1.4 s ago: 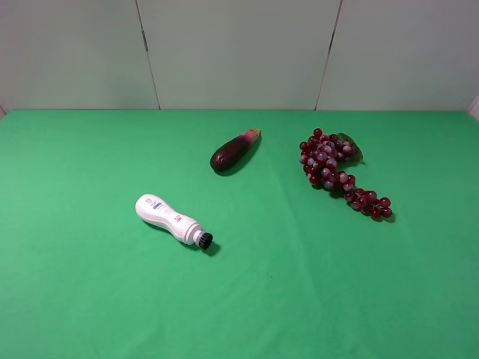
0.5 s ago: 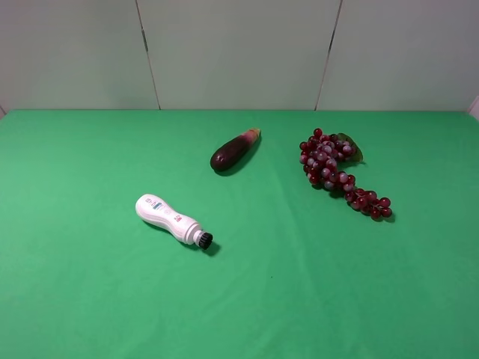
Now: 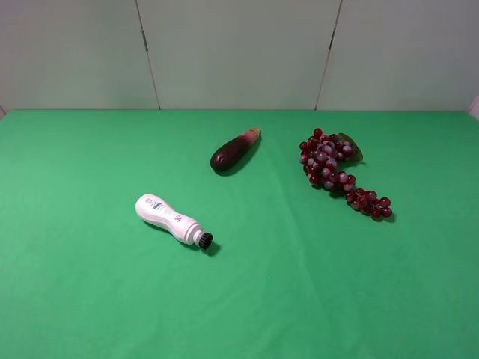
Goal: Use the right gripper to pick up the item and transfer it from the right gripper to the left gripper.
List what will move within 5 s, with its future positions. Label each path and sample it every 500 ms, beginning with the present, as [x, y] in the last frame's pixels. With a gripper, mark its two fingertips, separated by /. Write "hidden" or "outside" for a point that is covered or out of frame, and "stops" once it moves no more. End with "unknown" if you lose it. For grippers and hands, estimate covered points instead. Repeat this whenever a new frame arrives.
bunch of red grapes: [338, 172] [338, 172] [338, 172] [338, 172] [338, 172] [338, 172] [338, 172] [338, 172] [338, 171] [336, 168] [332, 145]
right gripper: outside outside outside [420, 177]/[418, 163] [377, 179]/[378, 159] [333, 182]/[336, 154] [327, 188]/[331, 160] [322, 195]/[328, 166] [324, 184]/[322, 172] [328, 175]/[326, 164] [332, 131]/[332, 122]

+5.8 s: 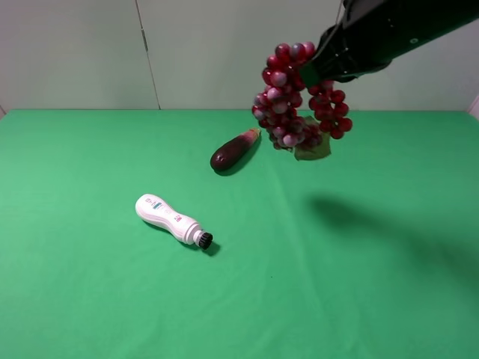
bunch of red grapes: [298, 103] [241, 115] [233, 117] [234, 127] [229, 136] [228, 143] [226, 151] stops
left gripper: outside outside outside outside outside outside outside [140, 104]/[146, 166] [156, 114]/[163, 175] [172, 123]/[179, 184] [185, 129]/[194, 190]
right gripper: [304, 82]/[302, 69] [253, 93]/[249, 76] [245, 98]/[241, 82] [248, 110]/[240, 91] [249, 124]/[234, 100] [250, 135]/[232, 109] [251, 145]/[230, 118] [252, 151]/[229, 123] stops

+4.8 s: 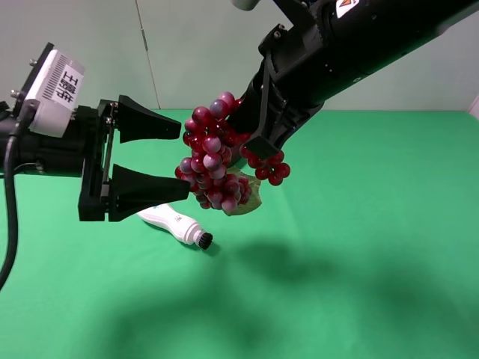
left gripper: [181, 129]/[189, 189] [190, 129]/[201, 192] [199, 131]/[215, 197] [212, 140]/[230, 203] [221, 155]/[232, 178] [222, 157]/[231, 173] stops
right gripper: [252, 151]/[229, 123] [252, 151]/[229, 123] [251, 151]/[228, 123] [251, 151]/[228, 123] [250, 151]/[228, 123] [243, 149]/[224, 124] [215, 137]/[208, 124] [247, 112]/[240, 101] [357, 101]/[354, 89] outside outside

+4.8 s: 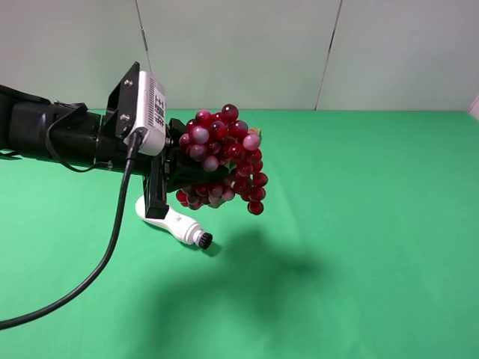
bunch of red grapes: [222, 159] [222, 159] [222, 159] [222, 159] [222, 159] [222, 159] [222, 159] [221, 158] [209, 135] [185, 113] [136, 119]
left gripper: [221, 157]/[229, 173] [221, 157]/[229, 173] [221, 157]/[229, 173] [221, 157]/[229, 173] [221, 157]/[229, 173] [221, 157]/[229, 173] [221, 157]/[229, 173] [220, 156]/[229, 172] [208, 135]/[217, 150] [185, 114]/[193, 126] [139, 115]/[145, 125]

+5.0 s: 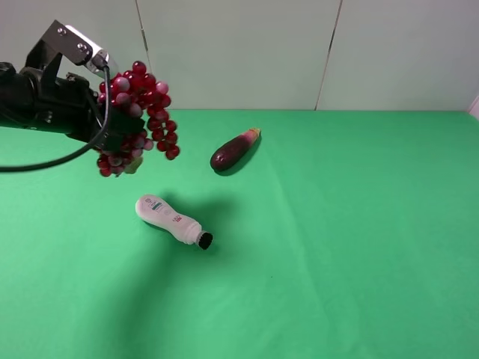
bunch of red grapes: [136, 119] [108, 127] [87, 139] [93, 161] stops
left gripper: [139, 115]/[145, 125] [119, 123]/[125, 132] [106, 134]/[113, 142] [115, 152]/[124, 161] [115, 146]/[119, 160] [115, 140]/[113, 160] [93, 129]/[90, 149] [57, 115]/[57, 134] [22, 102]/[24, 118] outside outside

